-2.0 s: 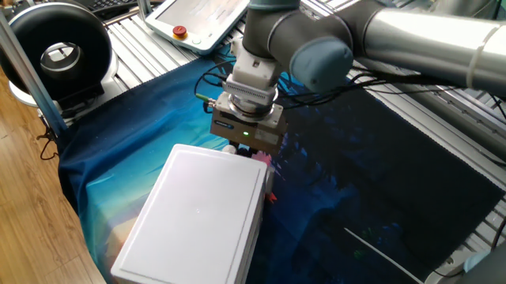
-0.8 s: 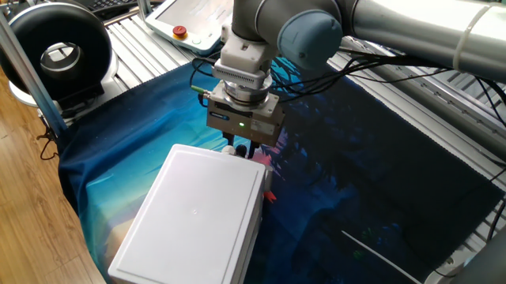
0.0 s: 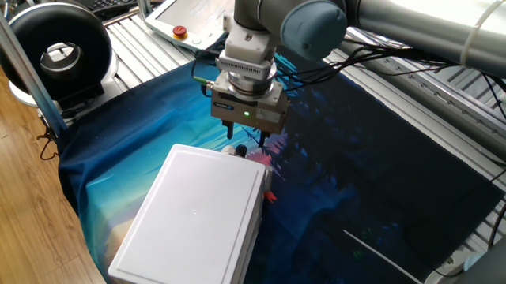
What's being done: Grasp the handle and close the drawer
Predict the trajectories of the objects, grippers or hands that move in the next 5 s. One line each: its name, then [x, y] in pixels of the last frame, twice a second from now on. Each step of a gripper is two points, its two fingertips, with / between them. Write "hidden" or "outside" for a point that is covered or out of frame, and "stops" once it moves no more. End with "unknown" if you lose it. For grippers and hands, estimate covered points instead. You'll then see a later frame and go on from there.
gripper: [257, 146]/[228, 137] [258, 146]/[229, 136] [259, 148]/[231, 137] [249, 149]/[230, 142] [247, 151]/[229, 144] [246, 153]/[227, 145] [242, 152]/[233, 149] [238, 153]/[236, 152] [237, 156]/[234, 155] [235, 158]/[232, 157] [234, 162]/[231, 161]

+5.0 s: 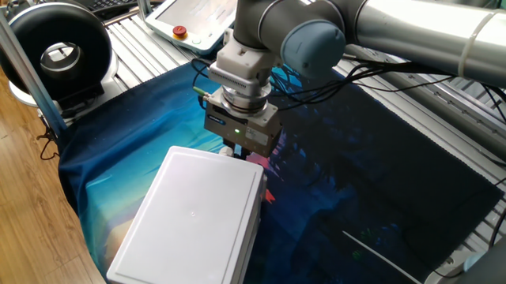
gripper: [234, 162]/[231, 161] [234, 167]/[231, 165] [233, 171]/[230, 169] [232, 173]/[229, 172] [232, 176]/[229, 175] [231, 179]/[229, 178] [232, 179]/[229, 178] [233, 181]/[230, 180] [232, 179]/[229, 178] [238, 180]/[219, 172] [237, 175]/[219, 167]

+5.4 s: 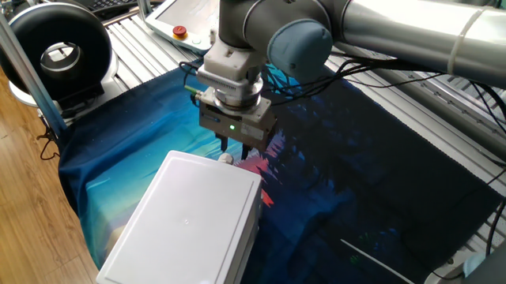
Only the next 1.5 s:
gripper: [240, 159]/[222, 151] [244, 138]/[227, 129] [248, 117]/[235, 104] [232, 105]/[234, 90]

